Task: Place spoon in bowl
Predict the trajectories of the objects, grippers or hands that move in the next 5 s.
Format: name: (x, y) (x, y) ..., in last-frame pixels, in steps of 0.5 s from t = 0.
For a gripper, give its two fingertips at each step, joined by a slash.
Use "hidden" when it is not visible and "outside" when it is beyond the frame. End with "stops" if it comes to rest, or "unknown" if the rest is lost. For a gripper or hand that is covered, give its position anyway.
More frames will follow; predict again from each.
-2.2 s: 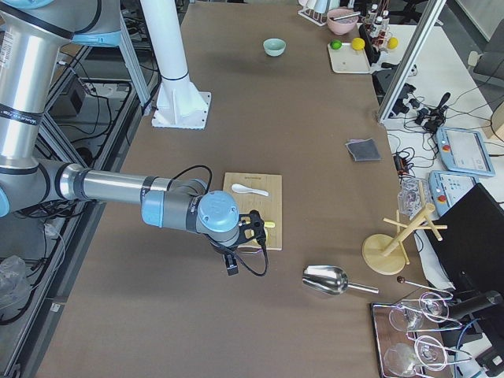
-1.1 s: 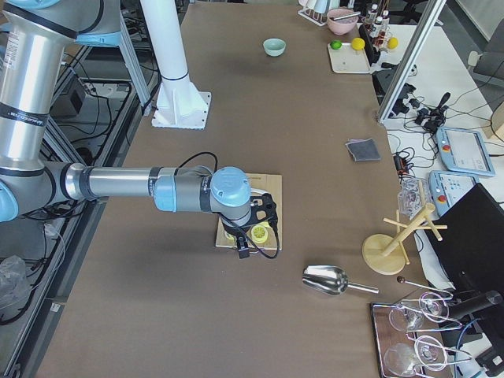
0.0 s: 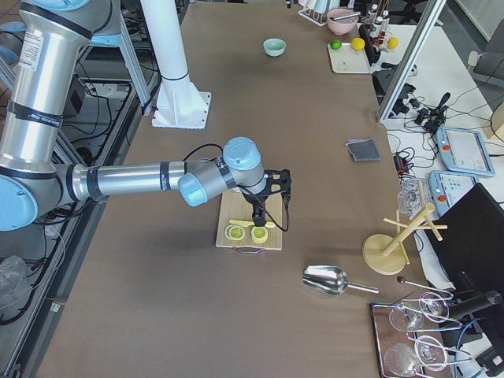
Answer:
light green bowl: (274, 47) (274, 47) (274, 47) (273, 48) (276, 58) (281, 71) (277, 91) (273, 104) stops
left gripper: (260, 225)/(259, 220) (256, 213)/(255, 207) (255, 209)/(254, 203) (255, 207)/(254, 202) (255, 207)/(255, 201) (256, 206)/(255, 201) (256, 206)/(255, 200) (255, 204)/(254, 199) (252, 201)/(252, 196) (249, 198)/(249, 193) (248, 195)/(249, 191)
right gripper: (288, 9)/(289, 6) (280, 25)/(281, 23) (275, 40)/(276, 37) (274, 45)/(274, 42) (278, 54)/(278, 52) (282, 67)/(282, 64) (278, 87)/(278, 83) (277, 90)/(277, 86) (281, 67)/(281, 63) (286, 44)/(286, 41) (288, 30)/(289, 27)

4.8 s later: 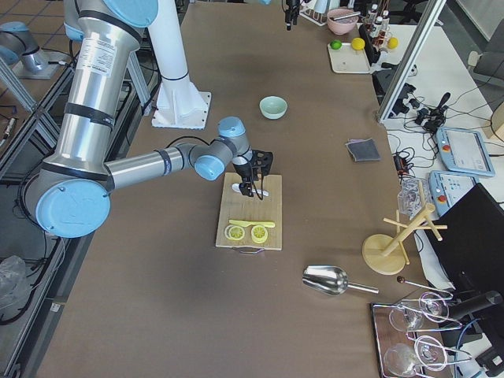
white spoon: (249, 190) (249, 190) (249, 188) (248, 185) (250, 176) (261, 143) (270, 117) (273, 115) (275, 113) stops
left gripper: (247, 196)/(248, 191) (249, 194)/(250, 190) (250, 191)/(250, 187) (250, 187)/(250, 184) (251, 179)/(252, 176) (262, 145)/(264, 143) (271, 119)/(273, 117) (273, 117)/(275, 114) (276, 115)/(277, 111) (279, 121)/(280, 116) (278, 163)/(278, 158)

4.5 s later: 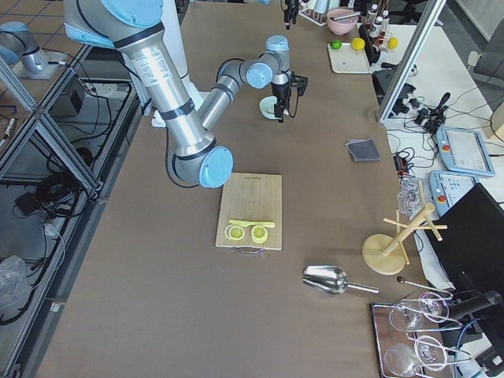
left gripper: (280, 122)/(280, 117) (277, 165)/(278, 160) (275, 208)/(275, 203) (266, 231)/(266, 225) (256, 248)/(256, 242) (245, 266)/(245, 259) stops
right gripper: (287, 29)/(288, 27) (285, 24)/(286, 22) (282, 20)/(283, 17) outside outside outside outside outside outside outside outside

